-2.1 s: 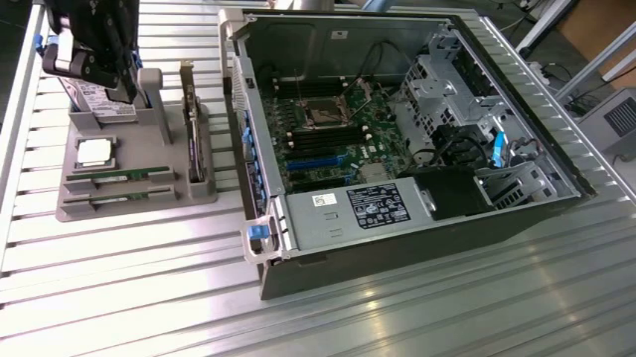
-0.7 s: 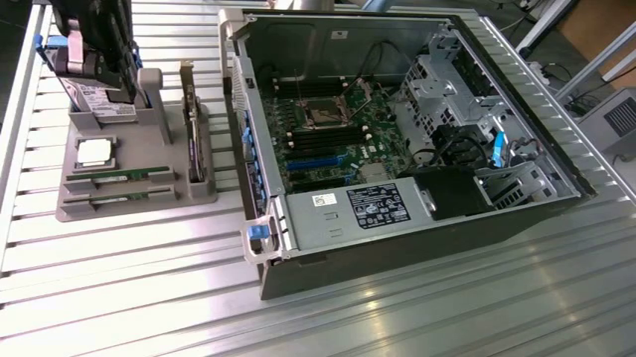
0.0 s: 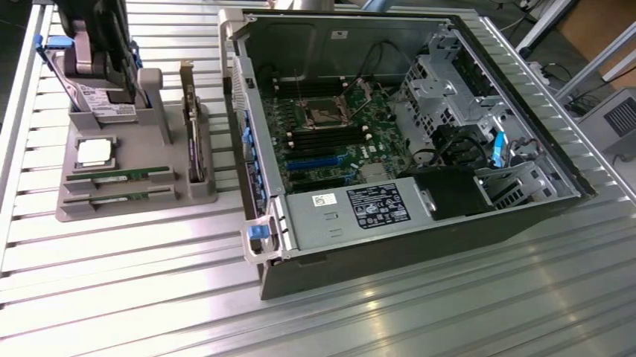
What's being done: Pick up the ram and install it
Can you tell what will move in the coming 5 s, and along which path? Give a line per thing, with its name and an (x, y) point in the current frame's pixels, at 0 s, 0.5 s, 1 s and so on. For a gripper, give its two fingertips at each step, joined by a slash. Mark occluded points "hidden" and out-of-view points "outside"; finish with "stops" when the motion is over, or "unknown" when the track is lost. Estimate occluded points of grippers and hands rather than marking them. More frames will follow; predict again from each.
gripper: (78, 168)/(78, 168) (78, 168)/(78, 168) (81, 161)/(74, 176) (83, 163)/(74, 179) (84, 167)/(76, 183) (84, 169)/(76, 185) (84, 170)/(77, 186) stops

